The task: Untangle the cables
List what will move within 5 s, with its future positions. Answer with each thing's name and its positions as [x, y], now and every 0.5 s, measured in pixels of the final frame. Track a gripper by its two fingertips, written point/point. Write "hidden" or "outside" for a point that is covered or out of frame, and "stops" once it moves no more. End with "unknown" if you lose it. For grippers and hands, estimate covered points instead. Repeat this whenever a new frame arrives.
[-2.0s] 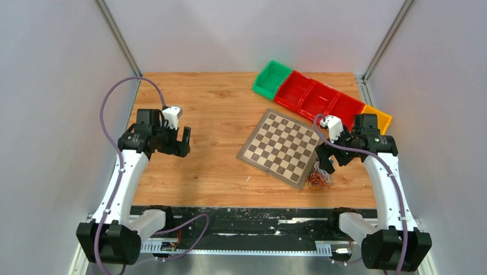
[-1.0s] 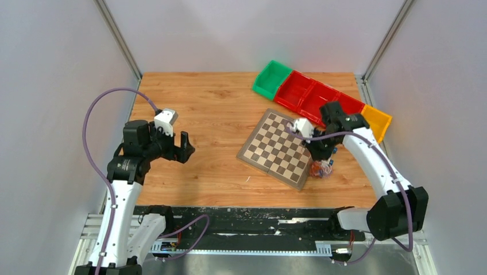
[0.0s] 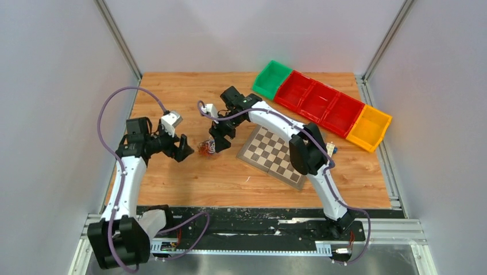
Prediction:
white cable: [211, 146] [214, 146] [215, 149] [236, 124] [249, 111] [270, 89] [291, 62] [309, 62] [355, 85] [368, 124] [365, 134]
blue-purple cable: [210, 148] [212, 148] [213, 151] [193, 137] [189, 141] [197, 140] [204, 137] [203, 142] [217, 144] stops
dark brown cable: [207, 147] [208, 147] [208, 150] [182, 139] [165, 152] [156, 159] [157, 158] [175, 138] [191, 122] [193, 126] [194, 127]
dark brown cable: [206, 147] [208, 148] [208, 151] [180, 139] [163, 154] [154, 161] [155, 159] [173, 139] [188, 123] [191, 126] [192, 128]
orange cable: [204, 148] [205, 149] [205, 153] [176, 140] [161, 155] [152, 162] [153, 160] [171, 141] [185, 124] [188, 128] [190, 129]
pink cable: [208, 152] [210, 152] [211, 154] [182, 146] [166, 159] [157, 164] [158, 162] [177, 145] [192, 132] [196, 135] [197, 137]
robot's left gripper: [182, 139]/[195, 150] [189, 141]/[198, 142] [204, 150]/[211, 148] [172, 140]/[172, 140] [152, 156]/[152, 156] [142, 165]/[142, 165] [141, 165]/[141, 165] [156, 153]/[156, 153] [180, 121]/[180, 121] [183, 124]/[183, 124] [185, 127]/[185, 127]
robot's right gripper: [217, 151]/[219, 139] [223, 142]/[229, 135] [214, 149]/[219, 147] [243, 123]/[243, 123] [261, 106]/[262, 105] [278, 86]/[278, 86] [303, 57]/[303, 57] [311, 50]/[312, 50] [369, 91]/[370, 91] [369, 121]/[381, 121] [296, 98]/[310, 90]

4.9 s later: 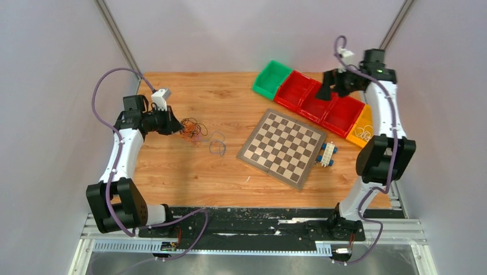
blue-purple cable: [217, 145] [217, 147] [217, 148] [231, 133] [265, 91] [325, 90] [337, 111] [336, 119] stops
dark brown cable: [194, 127] [197, 126] [196, 126] [167, 115] [167, 124] [181, 123] [182, 123] [181, 123] [184, 125] [202, 130] [211, 130]
dark brown cable: [192, 128] [195, 128] [195, 128] [164, 116] [164, 125] [178, 125] [180, 125] [179, 125] [182, 126] [200, 131] [207, 132]
orange cable: [189, 129] [193, 130] [195, 129] [161, 117] [162, 127] [176, 127] [177, 126] [177, 126] [179, 128] [196, 133] [202, 134]
pink cable: [196, 137] [198, 137] [199, 137] [167, 123] [167, 132] [181, 132] [181, 131] [181, 131] [184, 133] [202, 139] [208, 142]
robot's left gripper: [184, 127]/[184, 127] [187, 126]/[187, 126] [188, 124]/[188, 124] [157, 116]/[157, 116] [156, 128]/[156, 128] [169, 125]/[169, 125] [171, 124]/[171, 124] [170, 124]/[170, 124] [171, 125]/[171, 125] [193, 130]/[193, 130] [203, 132]/[203, 132]
robot's right gripper: [315, 97]/[331, 91] [232, 136]/[233, 119] [213, 145]/[210, 136] [232, 125]/[232, 124] [252, 78]/[253, 78] [326, 55]/[327, 54] [345, 77]/[346, 76] [339, 109]/[339, 109] [335, 108]/[347, 99] [259, 99]/[268, 83] [208, 129]/[209, 125]

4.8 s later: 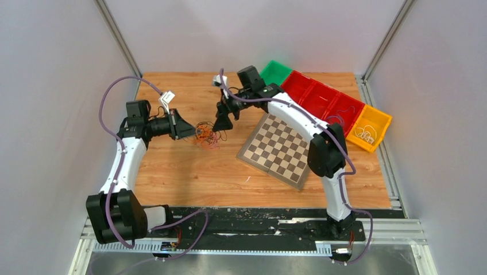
dark brown cable: [211, 131] [211, 128] [226, 118] [222, 115] [222, 100] [228, 90] [238, 87] [251, 77] [275, 75] [301, 60] [348, 47]
dark brown cable: [208, 133] [205, 130] [225, 120] [222, 118] [214, 112] [204, 114] [195, 123] [188, 129] [189, 138] [190, 134] [172, 147]
orange cable: [204, 134] [199, 134] [224, 126] [221, 124] [205, 123] [181, 132] [160, 147] [151, 155] [148, 158] [144, 158] [138, 159]
pink cable: [211, 141] [203, 142] [228, 130] [225, 128] [207, 133] [185, 139] [165, 150] [154, 158] [150, 160] [146, 160] [139, 160]
robot's left gripper: [201, 131]/[201, 131] [192, 125]/[192, 125] [181, 122]/[189, 122] [207, 125]/[216, 132] [205, 131]/[205, 131] [175, 148]/[175, 148] [160, 151]/[160, 151] [149, 160]/[149, 160] [145, 165]/[145, 165] [141, 165]/[141, 165] [131, 165]/[131, 165]
robot's right gripper: [214, 129]/[217, 117] [215, 123]/[216, 123] [226, 108]/[226, 107] [217, 109]/[217, 109] [217, 99]/[217, 99] [269, 52]/[270, 52] [283, 41]/[283, 41] [298, 26]/[298, 26] outside outside outside

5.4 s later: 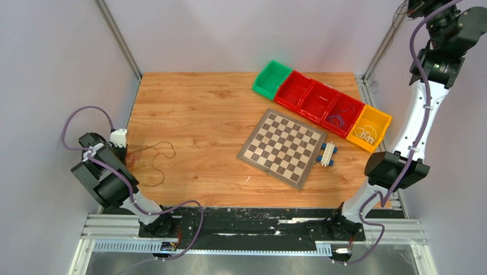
dark brown cable: [390, 36] [370, 50] [341, 43] [339, 50] [332, 64] [318, 91] [316, 102] stops
dark brown cable: [154, 160] [168, 156] [186, 152] [186, 150] [186, 150] [186, 150] [186, 150] [186, 150] [189, 150] [201, 147] [210, 151]
orange cable: [132, 160] [152, 147] [173, 141] [174, 142] [174, 142] [174, 142] [174, 143] [175, 143] [184, 142] [191, 132] [195, 129]
pink cable: [134, 160] [157, 149] [178, 145] [179, 146] [179, 146] [179, 146] [179, 146] [181, 146] [188, 146] [197, 140] [201, 138]
robot's left gripper: [125, 165]/[125, 165] [154, 148]/[154, 148] [172, 147]/[172, 147] [173, 148]/[173, 148] [173, 148]/[173, 148] [172, 148]/[172, 148] [172, 149]/[172, 149] [173, 150]/[173, 150] [178, 150]/[178, 150] [191, 136]/[191, 136] [195, 139]/[195, 139]
robot's right gripper: outside outside [358, 2]/[359, 1] [354, 12]/[354, 11] [336, 37]/[336, 36] [317, 79]/[317, 79] [317, 89]/[317, 89] [313, 95]/[317, 93] [305, 86]/[321, 75] [243, 124]/[246, 107] [220, 139]/[218, 123]

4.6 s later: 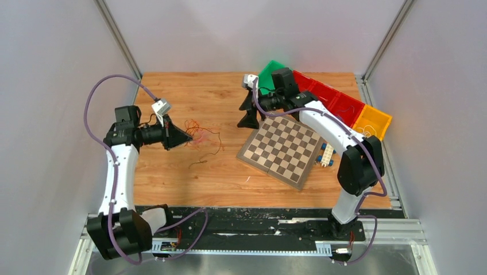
dark brown cable: [205, 147] [212, 153] [216, 155] [221, 125] [245, 85] [261, 66] [276, 65] [293, 71] [304, 78] [312, 87] [316, 96]
orange cable: [193, 128] [195, 129] [194, 130] [187, 135] [184, 154] [183, 165] stops
pink cable: [199, 137] [201, 138] [202, 138] [195, 142] [190, 155] [189, 161] stops
robot's left gripper: [193, 137]/[193, 137] [195, 139]/[195, 139] [195, 136]/[195, 136] [187, 139]/[187, 139] [178, 148]/[180, 149] [176, 157]/[176, 157] [178, 156]/[180, 156] [178, 156]/[184, 158] stops
robot's right gripper: [237, 126]/[239, 111] [217, 143]/[216, 127] [212, 144]/[212, 142] [243, 103]/[243, 103] [254, 68]/[255, 67] [267, 41]/[268, 40] [279, 47]/[279, 47] [313, 52]/[314, 52] [315, 63]/[315, 63] [316, 71]/[317, 71] [317, 83]/[317, 83]

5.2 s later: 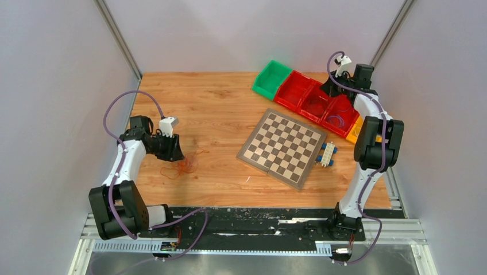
orange cable: [183, 165] [183, 165] [183, 165] [183, 165] [185, 163] [200, 150] [202, 150] [203, 151] [203, 152] [205, 150] [210, 144]
pink cable: [189, 162] [189, 162] [189, 162] [189, 162] [192, 160] [205, 149] [208, 149] [209, 150] [210, 150] [217, 143] [233, 127]
robot's left gripper: [178, 156]/[184, 157] [177, 156]/[184, 157] [176, 155]/[184, 157] [172, 152]/[185, 156] [182, 165]/[184, 166] [196, 150]/[196, 150] [199, 151]/[199, 151] [200, 151]/[200, 151] [200, 152]/[200, 152] [194, 160]/[194, 160] [185, 157]/[190, 159]
robot's right gripper: [319, 88]/[320, 87] [322, 94]/[323, 93] [318, 95]/[320, 94] [312, 95]/[327, 86] [274, 102]/[284, 90] [229, 134]/[234, 126] [216, 139]/[217, 134] [214, 144]/[215, 137] [215, 142]/[215, 141] [229, 119]/[229, 118] [239, 112]/[240, 111]

